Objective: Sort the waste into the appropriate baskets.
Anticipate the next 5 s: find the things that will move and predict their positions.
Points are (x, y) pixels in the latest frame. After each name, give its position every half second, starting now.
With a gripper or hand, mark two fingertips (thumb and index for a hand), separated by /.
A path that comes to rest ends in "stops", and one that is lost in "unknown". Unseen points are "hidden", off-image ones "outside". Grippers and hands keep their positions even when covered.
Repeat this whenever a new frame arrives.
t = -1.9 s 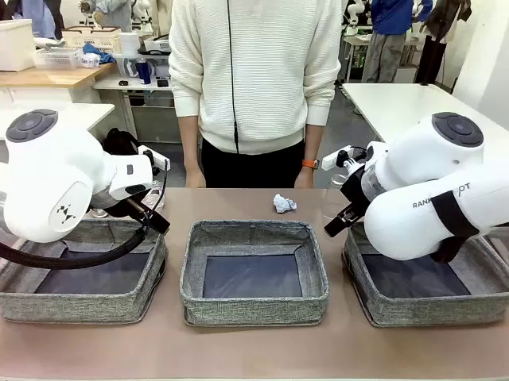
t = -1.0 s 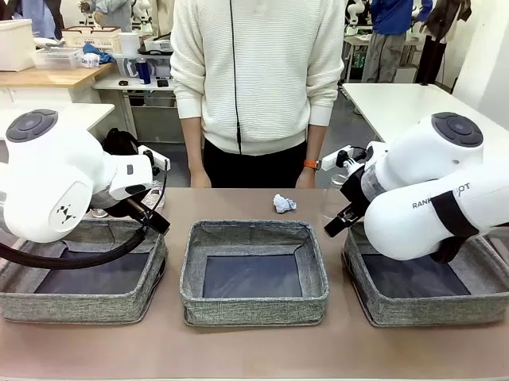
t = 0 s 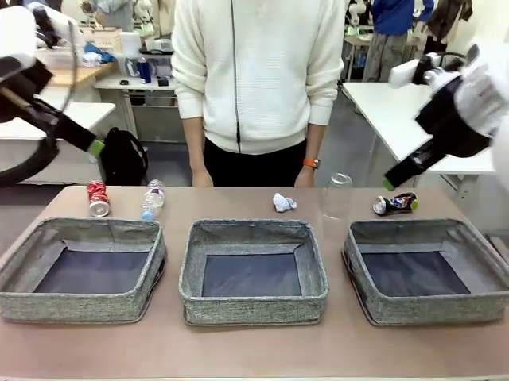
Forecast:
hand on the right: (295, 193)/(301, 204) (293, 193)/(300, 204) (293, 193)/(300, 204) (292, 191)/(298, 202) (286, 185)/(293, 190) (264, 137)/(278, 165) stops
robot's left gripper: (95, 150)/(58, 128) (65, 117)/(37, 114) outside outside outside outside stops
robot's right gripper: (423, 162)/(387, 184) (428, 170)/(395, 174) outside outside outside outside outside outside (359, 153)/(315, 137) (345, 160)/(302, 148) (319, 170)/(283, 168)

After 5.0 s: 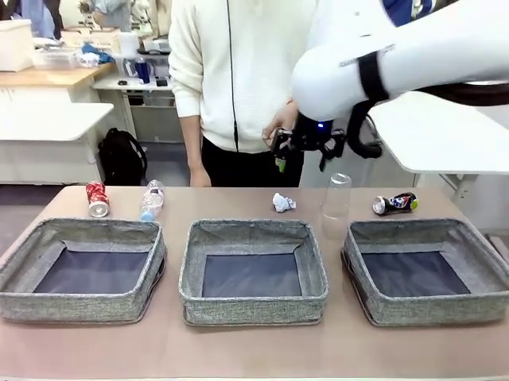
crumpled white paper: (284, 204) (284, 204) (284, 204) (284, 204) (284, 204) (282, 204) (282, 203) (284, 200) (296, 187) (311, 173) (287, 158)
hand on the left: (210, 194)/(204, 205) (212, 193)/(205, 204) (212, 194)/(205, 206) (211, 194)/(205, 205) (211, 194)/(204, 205) (210, 194)/(204, 205) (210, 194)/(203, 205) (209, 194)/(203, 205) (201, 194)/(195, 205) (192, 194)/(185, 206) (191, 194)/(185, 206)
hand on the right: (264, 137)/(278, 167) (266, 137)/(278, 167) (265, 140)/(278, 168) (264, 140)/(277, 169) (263, 141)/(276, 170) (263, 142)/(276, 170) (263, 142)/(277, 171) (263, 142)/(277, 171) (271, 160)/(282, 182) (281, 182)/(288, 195) (285, 192)/(291, 201)
robot's right gripper: (319, 170)/(283, 168) (285, 182)/(254, 179) (295, 190)/(264, 189) (297, 193)/(268, 194) (295, 201)/(267, 202) (280, 202)/(276, 202) (283, 204)/(274, 204) (280, 200)/(277, 200) (293, 172)/(289, 171) (325, 159)/(321, 158) (289, 161)/(283, 160)

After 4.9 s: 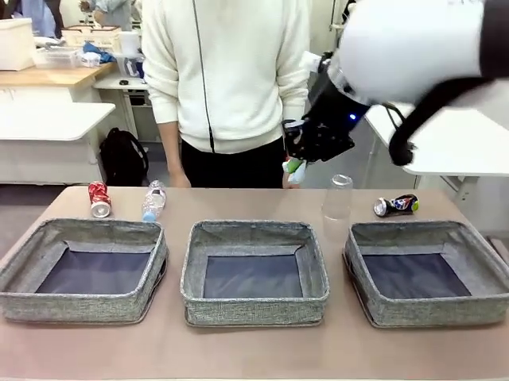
crumpled white paper: (295, 170) (254, 110) (240, 50) (255, 48) (257, 48) (256, 49) (256, 49) (256, 49) (256, 49) (310, 72) (400, 175)
hand on the left: (191, 194)/(185, 206) (191, 194)/(185, 206) (218, 194)/(212, 205) (223, 193)/(216, 204) (218, 193)/(211, 204) (210, 194)/(204, 205) stops
hand on the right: (285, 191)/(291, 201) (286, 194)/(292, 204) (305, 193)/(309, 204) (311, 193)/(315, 205) (306, 192)/(310, 204) (298, 191)/(303, 202) (303, 124)/(300, 139) (362, 167)/(401, 189) (364, 169)/(402, 194) stops
robot's right gripper: (294, 168)/(289, 167) (254, 106)/(247, 106) (243, 54)/(236, 54) (263, 50)/(256, 50) (258, 53)/(251, 53) (258, 53)/(251, 53) (258, 53)/(251, 53) (258, 53)/(251, 53) (258, 53)/(251, 53) (298, 73)/(292, 71) (411, 179)/(405, 177)

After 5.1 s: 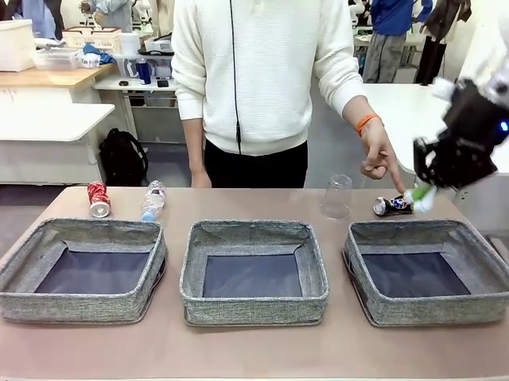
crumpled white paper: (420, 200) (423, 227) (416, 224) (403, 234) (387, 249) (371, 263) stops
hand on the left: (211, 194)/(204, 205) (210, 194)/(204, 205) (209, 194)/(202, 205) (205, 194)/(199, 205) (200, 194)/(194, 205) (195, 194)/(190, 206) (192, 196)/(187, 207) (191, 195)/(185, 207) (200, 188)/(196, 196) (205, 178)/(198, 186) (199, 168)/(178, 178)
hand on the right: (366, 168)/(403, 194) (365, 169)/(402, 194) (366, 170)/(401, 197) (342, 175)/(369, 195) (312, 180)/(328, 192) (282, 185)/(288, 189) (285, 194)/(290, 205) (285, 194)/(291, 206) (290, 194)/(294, 206) (294, 194)/(298, 206) (297, 193)/(300, 206)
robot's right gripper: (419, 197)/(414, 195) (425, 229)/(420, 226) (436, 233)/(403, 206) (428, 225)/(400, 199) (410, 201)/(387, 162) (423, 185)/(427, 131) (440, 183)/(451, 134) (434, 183)/(444, 133) stops

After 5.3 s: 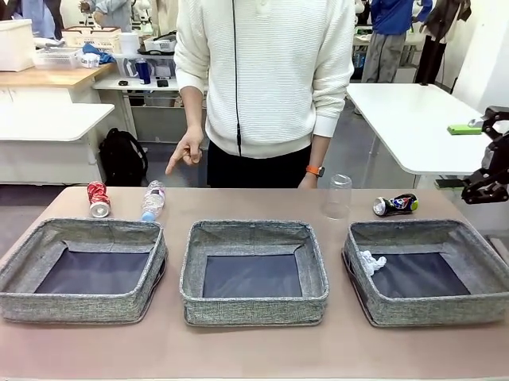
clear plastic bottle with blue cap: (153, 201) (153, 201) (153, 201) (153, 201) (153, 201) (153, 201) (153, 201) (153, 201) (152, 201) (147, 192) (134, 170)
hand on the left: (196, 161)/(167, 174) (196, 161)/(168, 174) (197, 161)/(169, 174) (198, 162)/(171, 175) (199, 163)/(173, 175) (200, 164)/(175, 176) (200, 164)/(176, 177) (201, 164)/(176, 179) (200, 164)/(175, 179) (202, 170)/(193, 182) (198, 184)/(195, 194)
hand on the right: (298, 193)/(301, 206) (298, 193)/(301, 206) (298, 193)/(301, 206) (297, 193)/(301, 206) (297, 193)/(300, 206) (296, 193)/(300, 206) (296, 193)/(300, 206) (296, 193)/(300, 206) (295, 193)/(299, 206) (291, 193)/(296, 206) (283, 194)/(288, 206)
robot's left gripper: outside (33, 129)/(23, 150) (107, 158)/(80, 154) (140, 174)/(111, 175) (170, 176)/(141, 182) (168, 189)/(138, 193) (169, 201)/(138, 204) (158, 207)/(150, 208) (157, 206)/(151, 207) (155, 201)/(149, 201) (142, 181)/(134, 182)

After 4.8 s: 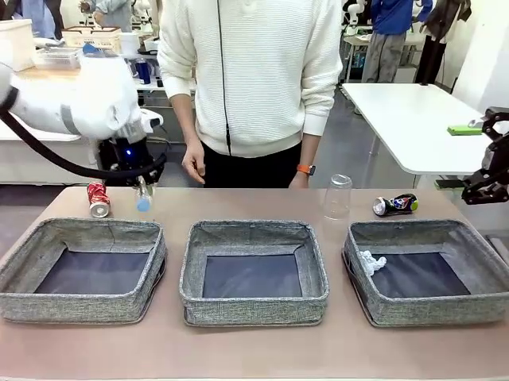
clear plastic bottle with blue cap: (145, 187) (122, 152) (111, 152) (136, 114) (182, 49) (220, 48) (258, 47) stops
hand on the left: (203, 174)/(204, 183) (191, 194)/(186, 205) (185, 194)/(180, 206) (188, 194)/(183, 206) (208, 195)/(202, 206) (214, 195)/(208, 206) (220, 194)/(215, 206) (219, 194)/(213, 206) (219, 194)/(213, 205) (221, 190)/(213, 202) (184, 165)/(150, 177)
hand on the right: (289, 194)/(293, 206) (277, 194)/(282, 206) (275, 194)/(280, 206) (282, 195)/(286, 207) (299, 198)/(303, 210) (305, 197)/(308, 209) (310, 196)/(313, 208) (308, 196)/(311, 208) (307, 196)/(310, 208) (305, 196)/(309, 208) (302, 196)/(306, 208)
robot's left gripper: (150, 195)/(143, 196) (124, 153)/(116, 155) (117, 157)/(109, 159) (146, 123)/(134, 125) (196, 55)/(183, 56) (240, 37)/(227, 39) (266, 52)/(254, 54) stops

